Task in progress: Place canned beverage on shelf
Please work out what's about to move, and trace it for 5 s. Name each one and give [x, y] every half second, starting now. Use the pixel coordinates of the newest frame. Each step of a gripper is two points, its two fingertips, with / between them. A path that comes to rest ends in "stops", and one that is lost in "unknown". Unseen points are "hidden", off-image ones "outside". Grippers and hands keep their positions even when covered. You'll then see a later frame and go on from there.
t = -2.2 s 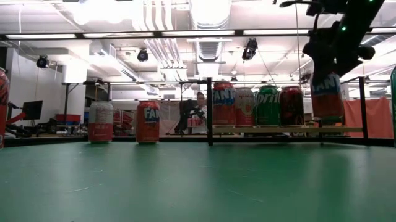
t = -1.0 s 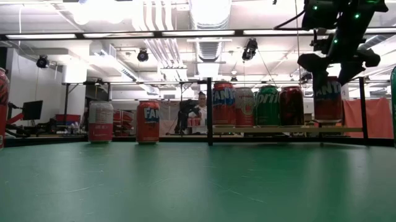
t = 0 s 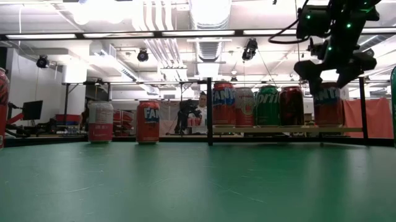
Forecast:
robot's left gripper: outside outside outside outside outside outside outside outside [176, 9]/[176, 9] [173, 6]/[173, 6] [172, 3]/[172, 3]
robot's right gripper: [313, 94]/[335, 90] [296, 66]/[315, 65] [291, 54]/[306, 58] [327, 65]/[328, 65] [345, 81]/[345, 81] [334, 84]/[334, 84] [337, 83]/[337, 82] [334, 83]/[334, 83] [331, 84]/[331, 84] [322, 85]/[322, 85] [312, 80]/[312, 80]

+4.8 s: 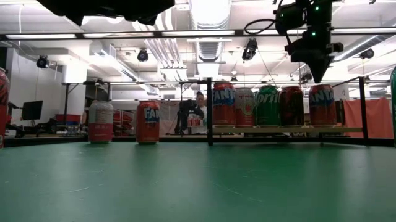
orange Fanta can: [322, 105] [322, 105] [323, 105] [323, 105] [323, 105] [322, 106] [318, 106] [316, 107] [315, 107] stops
robot's right gripper: [318, 82]/[318, 82] [313, 85]/[313, 85] [316, 85]/[316, 85] [317, 77]/[317, 77] [338, 72]/[338, 72] [331, 83]/[331, 83] [326, 87]/[326, 87] [327, 82]/[327, 82] [320, 89]/[320, 89] [322, 87]/[323, 87] [320, 89]/[320, 89]

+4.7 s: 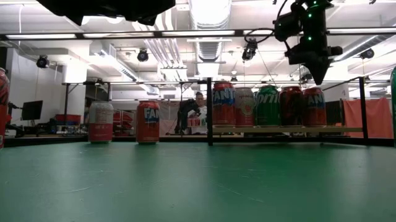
robot's right gripper: [319, 84]/[319, 84] [319, 91]/[319, 91] [314, 92]/[314, 92] [306, 78]/[306, 78] [301, 84]/[301, 84] [305, 91]/[305, 91] [304, 88]/[305, 88] [303, 86]/[303, 86] [307, 84]/[307, 84] [307, 88]/[307, 88] [311, 89]/[312, 89]

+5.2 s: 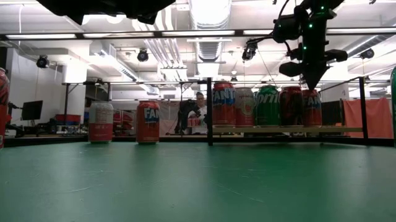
robot's right gripper: [312, 88]/[312, 88] [299, 85]/[299, 85] [304, 89]/[304, 89] [301, 80]/[302, 80] [303, 85]/[303, 85] [310, 92]/[310, 91] [303, 82]/[303, 82] [310, 80]/[311, 80] [314, 89]/[314, 89] [311, 88]/[311, 88] [317, 91]/[317, 91]

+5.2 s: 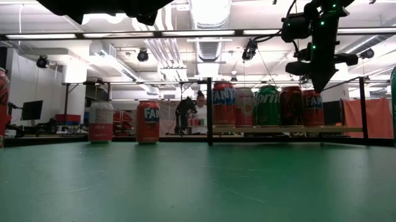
robot's right gripper: [318, 92]/[318, 92] [317, 92]/[318, 92] [316, 92]/[317, 92] [314, 90]/[314, 90] [314, 90]/[314, 90] [293, 62]/[293, 62] [274, 29]/[274, 29] outside/[279, 0] outside outside outside

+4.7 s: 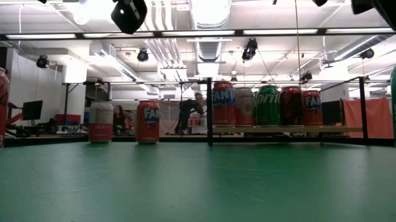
green Sprite can: [395, 106] [395, 106] [395, 106] [395, 106] [394, 106] [380, 91] [340, 71] [289, 67] [250, 61] [238, 54] [231, 52]
robot's left gripper: outside outside outside outside outside outside outside outside [210, 6]/outside [207, 44]/[221, 53] [212, 44]/[228, 57]
robot's right gripper: outside outside [377, 12]/[395, 27] outside outside [392, 60]/outside [334, 37]/[351, 50] [288, 51]/[302, 59] [246, 40]/[264, 52] [239, 35]/[257, 47] [231, 31]/[249, 45]

